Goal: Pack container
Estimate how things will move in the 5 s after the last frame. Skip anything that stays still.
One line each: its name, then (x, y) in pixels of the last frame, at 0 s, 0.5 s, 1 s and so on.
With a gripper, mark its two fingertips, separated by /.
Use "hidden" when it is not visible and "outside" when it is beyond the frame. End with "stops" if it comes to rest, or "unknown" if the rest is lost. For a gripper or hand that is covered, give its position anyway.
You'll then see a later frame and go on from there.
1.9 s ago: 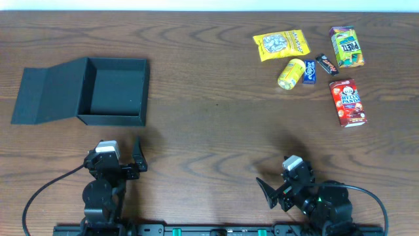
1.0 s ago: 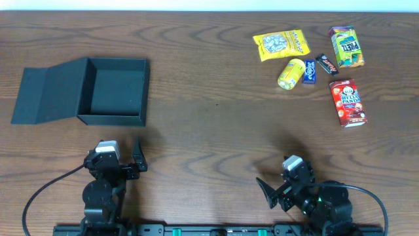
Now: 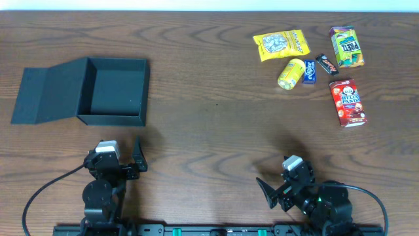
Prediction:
black box with hinged lid: (81, 92) (81, 92) (81, 92) (81, 92) (81, 92) (81, 92) (108, 86) (159, 77) (204, 77) (209, 77) (209, 72)
left gripper: (138, 138)/(100, 141) (137, 125)/(96, 128) (136, 101)/(88, 103) (142, 81)/(93, 82) (154, 83)/(110, 83) (151, 89)/(134, 89) (172, 96)/(163, 94) (201, 117)/(196, 112) (206, 134)/(205, 127) (206, 135)/(206, 128) (206, 112)/(193, 101)

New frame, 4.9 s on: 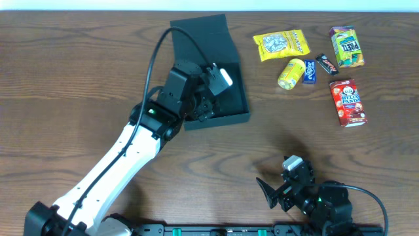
left gripper: (208, 115)/(196, 102) (197, 101)/(179, 96) (192, 98)/(172, 96) (191, 100)/(172, 98) (191, 100)/(173, 98) (192, 98)/(172, 95) (192, 92)/(156, 90) (166, 115)/(112, 112) (144, 132)/(76, 130) stops
right gripper: (257, 178)/(285, 157) (257, 178)/(285, 157) (257, 178)/(285, 157) (257, 178)/(285, 157) (257, 178)/(285, 157) (257, 178)/(285, 157) (257, 178)/(285, 157) (257, 178)/(285, 157) (256, 177)/(285, 156) (255, 172)/(281, 151) (254, 167)/(277, 146)

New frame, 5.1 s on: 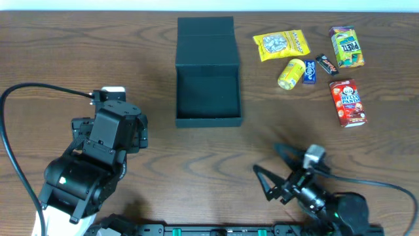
yellow candy bag: (282, 45) (282, 45) (282, 45) (282, 45) (282, 45) (282, 45) (282, 45) (283, 45) (284, 45) (270, 45) (223, 56)
right gripper: (254, 167)/(276, 145) (274, 113)/(305, 103) (272, 56)/(304, 47) (272, 21)/(311, 18) (271, 18)/(312, 18) (268, 37)/(306, 36) (269, 43)/(299, 41) (276, 43)/(290, 41) (276, 42)/(287, 41) (261, 41)/(271, 39) (222, 54)/(230, 47)

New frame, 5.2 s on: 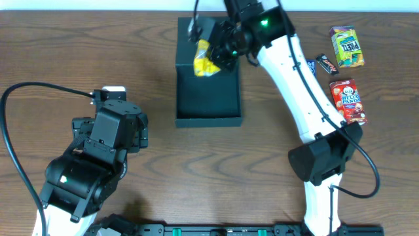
yellow candy bag: (207, 59) (193, 91) (193, 103) (195, 102) (196, 101) (195, 101) (191, 98) (190, 96) (190, 97) (188, 95) (187, 93)
right gripper: (209, 58)/(216, 50) (194, 90)/(197, 80) (192, 105)/(194, 94) (199, 99)/(205, 94) (203, 97)/(210, 95) (204, 100)/(210, 98) (200, 95)/(206, 93) (197, 92)/(203, 89) (203, 91)/(209, 88) (200, 96)/(206, 94) (197, 97)/(203, 95)

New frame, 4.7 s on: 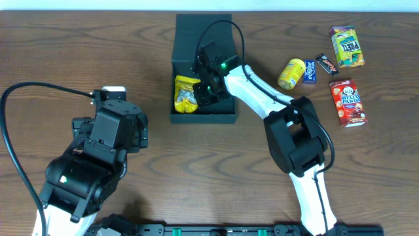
green Pretz box: (346, 47) (346, 47) (346, 47) (346, 47) (346, 47) (346, 47) (346, 46) (345, 46) (344, 45) (342, 42) (329, 13)
right gripper: (198, 98)/(204, 96) (196, 96)/(202, 94) (247, 72)/(268, 70) (297, 47)/(335, 47) (323, 40)/(362, 43) (332, 44)/(365, 48) (335, 49)/(365, 53) (333, 54)/(360, 57) (333, 55)/(356, 58) (331, 52)/(354, 56) (317, 24)/(344, 25)

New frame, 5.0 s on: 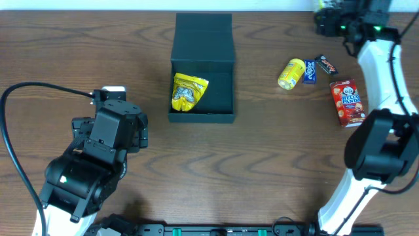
green Pretz box: (329, 13) (286, 43) (243, 74) (218, 94) stops
right gripper: (317, 24)/(344, 25) (273, 52)/(300, 52) (230, 81)/(257, 79) (204, 99)/(231, 98) (203, 98)/(231, 97) (198, 96)/(233, 96) (244, 86)/(282, 86) (291, 76)/(331, 77) (329, 71)/(370, 73) (329, 87)/(368, 88) (330, 102)/(365, 104)

